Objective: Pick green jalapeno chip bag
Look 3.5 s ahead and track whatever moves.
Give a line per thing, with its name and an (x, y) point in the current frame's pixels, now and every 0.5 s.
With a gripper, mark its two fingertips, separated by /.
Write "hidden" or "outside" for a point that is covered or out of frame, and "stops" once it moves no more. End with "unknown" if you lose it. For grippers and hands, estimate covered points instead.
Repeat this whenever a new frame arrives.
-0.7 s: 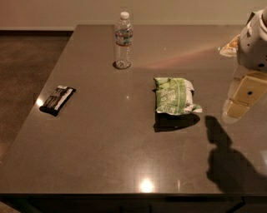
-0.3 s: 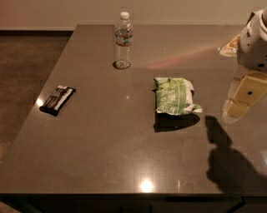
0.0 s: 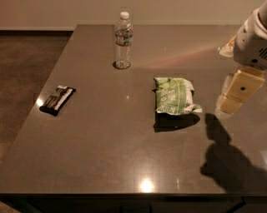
green jalapeno chip bag: (175, 96) (175, 96) (175, 96) (175, 96) (176, 95) (172, 90) (169, 84) (166, 80)
robot gripper: (222, 115)/(220, 51) (195, 104)/(215, 55) (177, 104)/(208, 69) (167, 107)/(200, 84) (161, 107)/(193, 94) (162, 99)/(185, 89) (162, 91)/(176, 85) (162, 85)/(171, 82)

